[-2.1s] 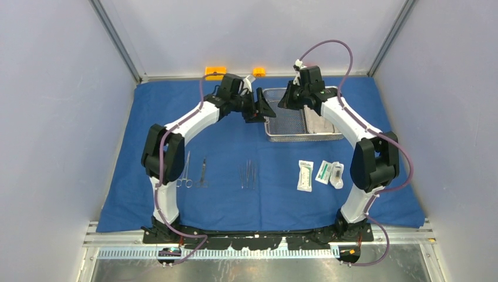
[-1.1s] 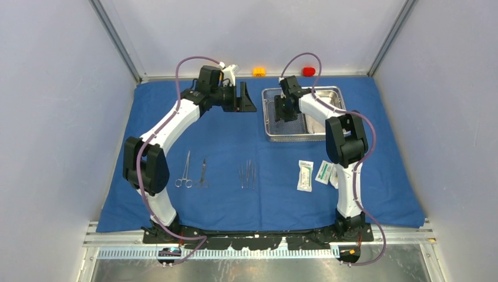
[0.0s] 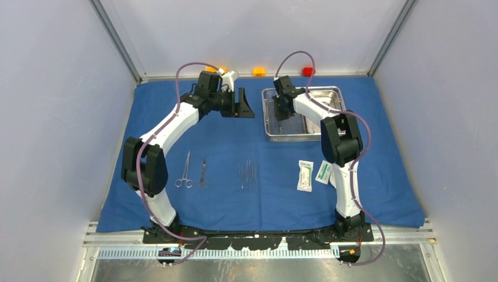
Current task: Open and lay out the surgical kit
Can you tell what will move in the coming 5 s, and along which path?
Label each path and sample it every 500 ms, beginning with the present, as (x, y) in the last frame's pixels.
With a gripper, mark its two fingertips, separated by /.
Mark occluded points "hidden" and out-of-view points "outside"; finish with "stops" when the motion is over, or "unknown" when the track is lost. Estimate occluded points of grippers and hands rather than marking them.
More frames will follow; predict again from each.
thin metal tweezers: (280, 124) (276, 116) (272, 107) (269, 107) (267, 108) (267, 108) (266, 109) (260, 118) (242, 145) (230, 149) (226, 156)
robot's left gripper: (242, 115)/(254, 115) (238, 113)/(252, 113) (252, 106)/(264, 105) (261, 110)/(271, 109) (266, 108)/(271, 108) (267, 109)/(271, 109) (268, 109)/(270, 109) (263, 119)/(263, 119) (243, 148)/(243, 148) (232, 152)/(233, 152) (228, 158)/(228, 158)
robot's right gripper: (279, 119)/(279, 119) (281, 107)/(281, 107) (272, 95)/(272, 95) (267, 96)/(267, 96) (267, 100)/(267, 100) (266, 100)/(266, 100) (266, 101)/(266, 101) (265, 101)/(270, 103) (281, 99)/(287, 101) (303, 111)/(311, 111) (309, 116)/(317, 116)

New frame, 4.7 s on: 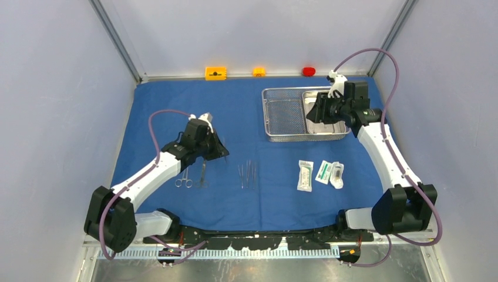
thin metal tweezers: (226, 150) (226, 162) (226, 173) (229, 174) (231, 175) stops
robot's left gripper: (227, 153)/(227, 152) (223, 172)/(224, 172) (228, 177)/(229, 177) (232, 178)/(233, 178) stops

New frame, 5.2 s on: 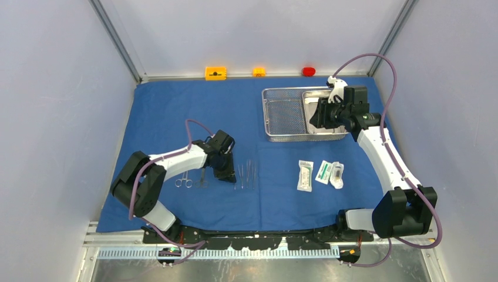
robot's left gripper: (232, 180)/(235, 180) (232, 180)/(235, 180) (232, 180)/(235, 180) (232, 180)/(235, 179) (232, 179)/(235, 179) (233, 177)/(236, 176) (226, 153)/(241, 153) (226, 122)/(245, 130) (228, 124)/(243, 134) (235, 116)/(249, 125) (235, 117)/(249, 126)
robot's right gripper: (311, 121)/(319, 120) (311, 121)/(319, 120) (311, 121)/(319, 120) (311, 121)/(319, 120) (311, 122)/(319, 122) (312, 122)/(319, 121) (317, 118)/(328, 117) (322, 112)/(331, 110) (323, 121)/(326, 119) (318, 127)/(318, 127) (315, 133)/(315, 133)

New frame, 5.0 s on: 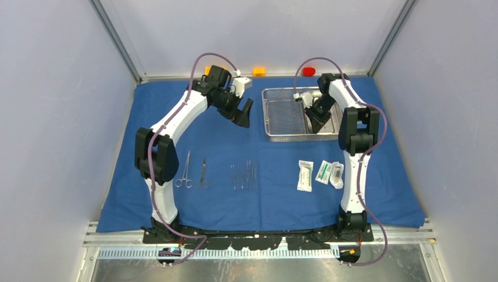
robot's right gripper: (315, 133)/(315, 133) (315, 135)/(315, 135) (317, 131)/(317, 131) (317, 116)/(317, 116) (323, 124)/(323, 124) (329, 129)/(329, 129) (329, 133)/(329, 133) stops

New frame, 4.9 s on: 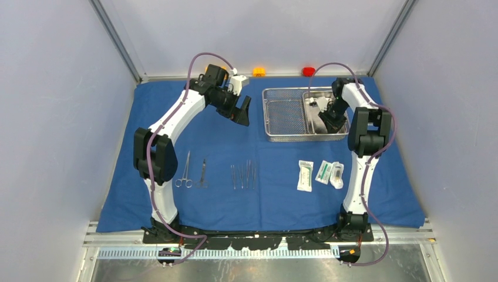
robot's right gripper: (330, 137)/(330, 137) (324, 127)/(324, 127) (320, 115)/(320, 115) (312, 124)/(312, 124) (305, 133)/(305, 133) (312, 122)/(312, 122) (329, 110)/(330, 109) (327, 104)/(333, 103) (326, 103)/(332, 103) (327, 101)/(329, 101) (324, 100)/(324, 100)

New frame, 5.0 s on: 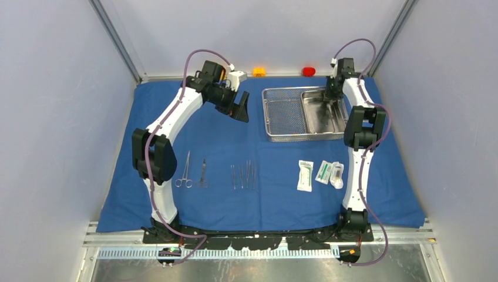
small steel tray: (323, 111) (320, 112) (320, 112) (320, 112) (319, 112) (319, 112) (314, 112) (309, 112) stops
robot's right gripper: (324, 100)/(324, 100) (319, 101)/(324, 102) (322, 101)/(328, 101) (323, 110)/(328, 111) (323, 110)/(325, 110) (321, 104)/(322, 104) (311, 103)/(312, 103) (308, 101)/(311, 101) stops

